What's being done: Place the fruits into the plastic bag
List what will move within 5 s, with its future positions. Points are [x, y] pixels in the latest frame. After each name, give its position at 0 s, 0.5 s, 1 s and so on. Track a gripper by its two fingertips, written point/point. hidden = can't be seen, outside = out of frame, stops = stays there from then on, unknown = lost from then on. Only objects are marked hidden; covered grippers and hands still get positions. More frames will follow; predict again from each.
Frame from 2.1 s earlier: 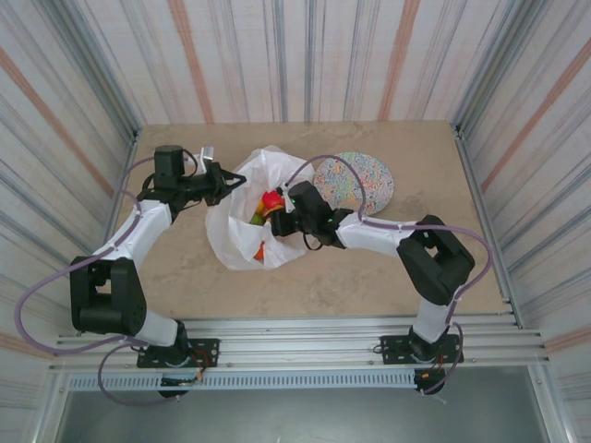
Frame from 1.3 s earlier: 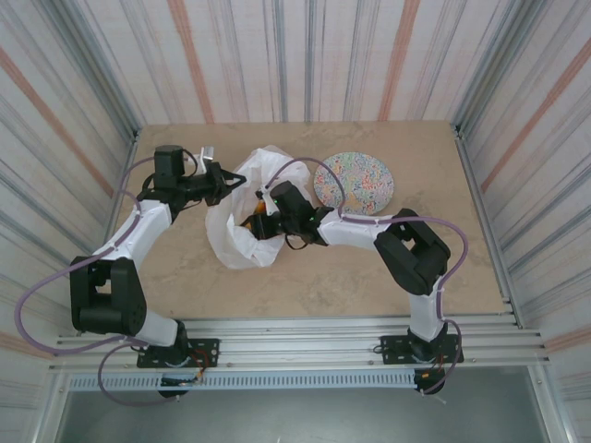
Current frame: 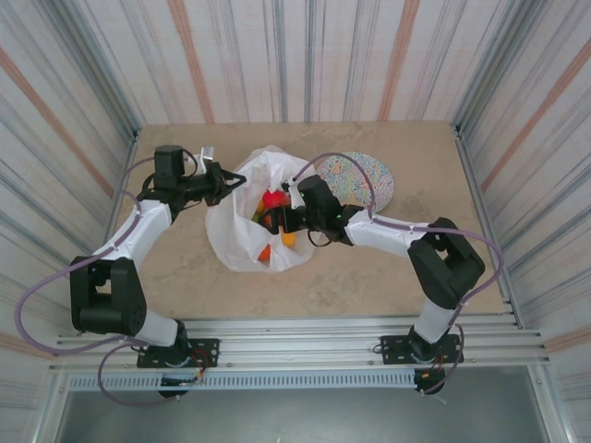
robot's left gripper: [245, 180]/[245, 180] [244, 179]/[244, 179] [244, 180]/[244, 180] [244, 180]/[244, 180] [244, 180]/[244, 180] [244, 180]/[244, 180] [243, 182]/[245, 180] [225, 186]/[238, 174] [250, 203]/[271, 214] [279, 227]/[291, 250] [273, 228]/[279, 248]
robot's right gripper: [261, 221]/[284, 216] [277, 233]/[298, 226] [305, 210]/[330, 195] [293, 203]/[314, 181] [285, 206]/[301, 180] [293, 193]/[296, 189] [299, 181]/[299, 181] [295, 174]/[295, 174] stops

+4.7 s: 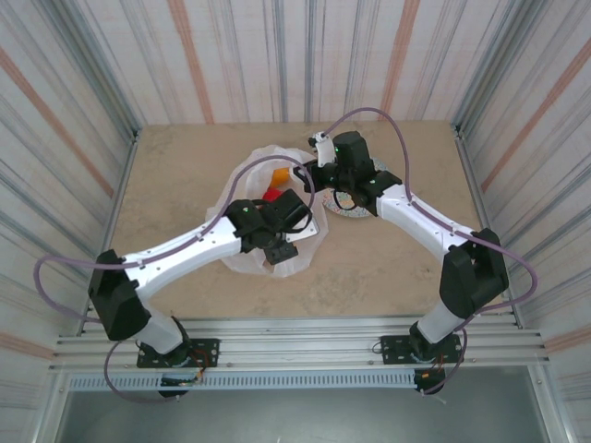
white plastic bag: [269, 211] [270, 205] [271, 199] [267, 190] [269, 177] [264, 169] [266, 172] [269, 175] [273, 177] [279, 176] [280, 176]
pinkish red peach: hidden hidden hidden [288, 200] hidden hidden hidden hidden [285, 184] stops
robot's left gripper: [277, 227]/[287, 251] [273, 232]/[276, 243] [276, 233]/[276, 233] [253, 187]/[253, 187] [206, 155]/[206, 155] [201, 127]/[201, 127] [201, 115]/[201, 115] [224, 141]/[224, 141] [238, 165]/[254, 170] [214, 165]/[243, 178] [175, 187]/[208, 181]
robot's right gripper: [295, 172]/[295, 172] [297, 170]/[297, 170] [298, 169]/[298, 169] [304, 145]/[304, 145] [317, 102]/[317, 102] [310, 83]/[310, 83] [298, 73]/[298, 73] [301, 90]/[301, 90] [319, 123]/[328, 125] [347, 115]/[369, 115] [389, 156]/[424, 160]

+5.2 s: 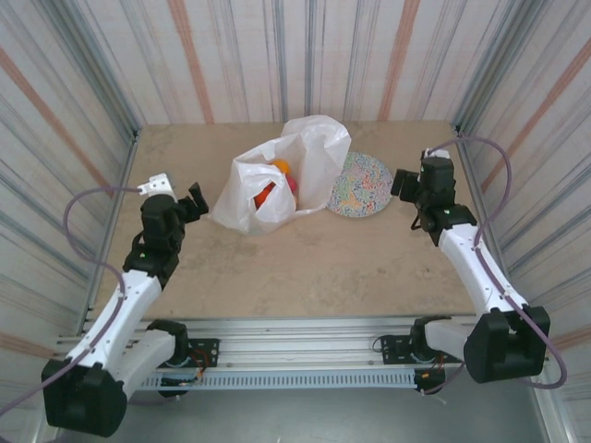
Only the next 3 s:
robot's left gripper: [163, 196]/[196, 185] [160, 209]/[192, 199] [166, 213]/[198, 208] [179, 208]/[209, 208] stops
robot's right gripper: [400, 175]/[435, 181] [405, 197]/[438, 204] [396, 205]/[428, 209] [395, 197]/[427, 200] [395, 203]/[425, 207] stops

